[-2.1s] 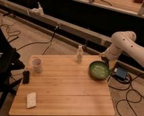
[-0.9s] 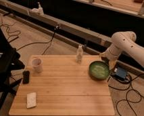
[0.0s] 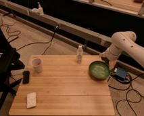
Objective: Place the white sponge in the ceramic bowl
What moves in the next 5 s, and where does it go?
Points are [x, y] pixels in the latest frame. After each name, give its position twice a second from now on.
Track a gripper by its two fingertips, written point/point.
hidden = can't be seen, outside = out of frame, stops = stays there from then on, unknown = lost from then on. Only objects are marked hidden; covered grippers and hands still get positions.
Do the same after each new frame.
robot's right gripper: [102, 59]/[113, 70] [101, 58]/[112, 70] [87, 59]/[99, 69] [66, 71]/[82, 77] [55, 79]/[71, 82] [57, 79]/[73, 82] [49, 81]/[65, 82] [35, 83]/[51, 82] [25, 85]/[42, 83] [27, 87]/[44, 85] [25, 92]/[42, 92]

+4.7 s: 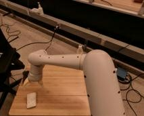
white sponge: [32, 100] [32, 100] [31, 101] [30, 100] [28, 99] [26, 94] [29, 85] [40, 78] [46, 76] [57, 71] [72, 62]
robot's right gripper: [27, 89]/[44, 87] [23, 95]/[39, 95] [22, 100]/[38, 100] [25, 99]/[37, 100] [31, 99]/[34, 99] [32, 94]/[33, 94] [32, 85]/[33, 86] [47, 78]/[48, 78] [51, 77]/[52, 78] [61, 73]/[62, 73] [75, 65]/[76, 65]

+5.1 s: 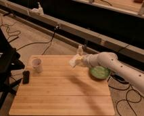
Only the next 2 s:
white sponge: [75, 60] [87, 59] [92, 61] [97, 63] [101, 65]
robot's right gripper: [78, 64]/[79, 64] [91, 62]/[91, 63] [94, 61]/[94, 62] [100, 60]/[101, 68] [103, 63]/[104, 76]

